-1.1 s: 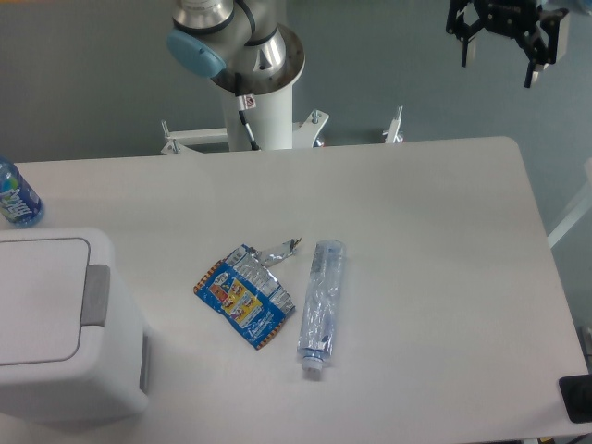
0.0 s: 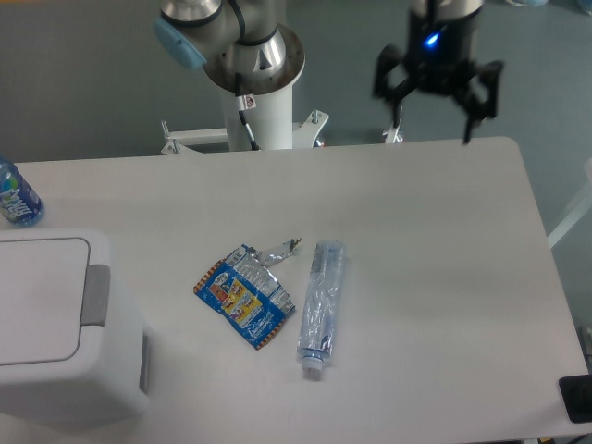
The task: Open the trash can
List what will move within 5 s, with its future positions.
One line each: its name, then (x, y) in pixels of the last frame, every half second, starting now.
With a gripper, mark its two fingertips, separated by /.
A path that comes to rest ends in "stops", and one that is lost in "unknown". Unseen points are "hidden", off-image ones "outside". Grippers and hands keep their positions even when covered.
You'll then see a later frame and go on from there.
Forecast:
gripper: (471, 134)/(404, 124) (374, 214)/(303, 217) (294, 259)/(221, 266) (238, 274)/(162, 277) (214, 286)/(139, 286) (214, 288)/(139, 288) (208, 295)/(133, 295) (203, 295)/(128, 295) stops

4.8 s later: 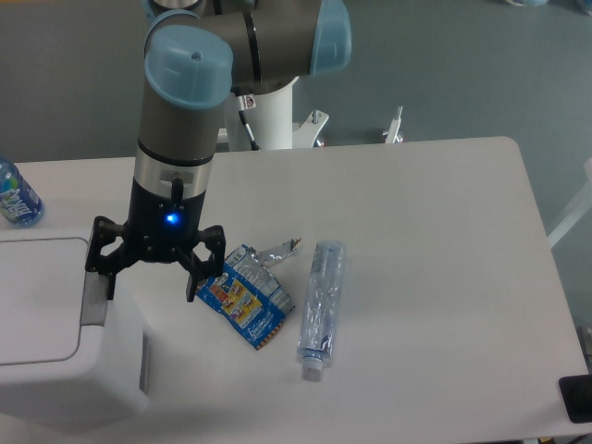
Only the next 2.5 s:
gripper: (202, 298)/(128, 297) (197, 294)/(121, 292) (193, 296)/(117, 295) (193, 298)/(118, 297) (195, 300)/(121, 299) (276, 287)/(194, 296)

